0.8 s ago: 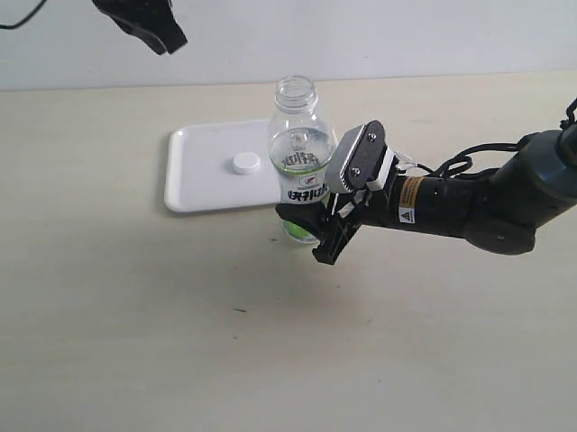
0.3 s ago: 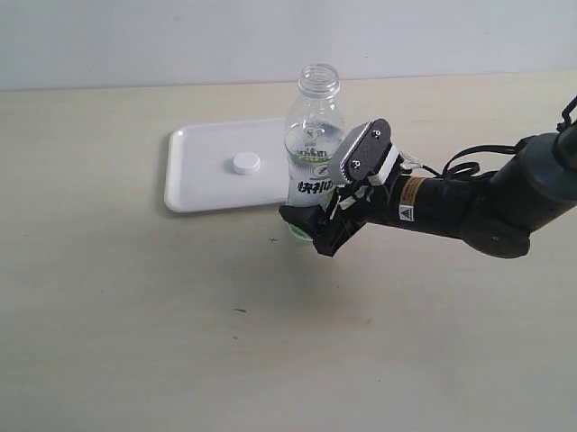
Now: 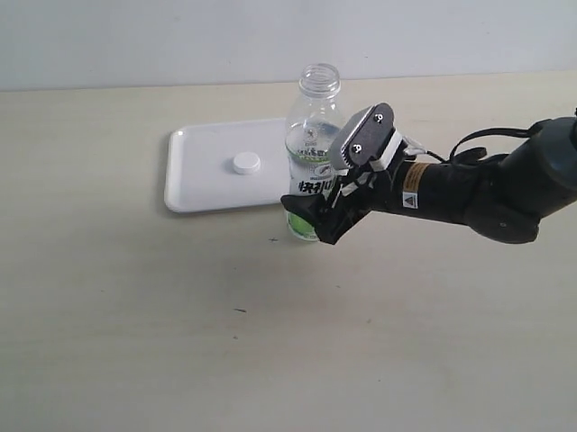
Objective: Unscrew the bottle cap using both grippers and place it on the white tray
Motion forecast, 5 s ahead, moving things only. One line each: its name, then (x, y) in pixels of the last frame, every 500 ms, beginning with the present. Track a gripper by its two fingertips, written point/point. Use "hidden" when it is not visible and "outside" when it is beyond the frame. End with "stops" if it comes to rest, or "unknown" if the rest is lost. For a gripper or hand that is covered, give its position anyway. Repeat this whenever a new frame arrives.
clear plastic bottle with green and white label: (315, 157) (327, 151) (325, 158) (328, 158) (331, 159) stops
robot's right gripper: (287, 199)/(323, 153) (294, 186)/(333, 142) (294, 174)/(337, 135) (314, 191)/(356, 149) (328, 170)/(377, 127) (412, 195)/(482, 116) (433, 298)/(472, 167) (443, 264)/(447, 250) (456, 235)/(456, 234) (503, 208)/(503, 207) outside

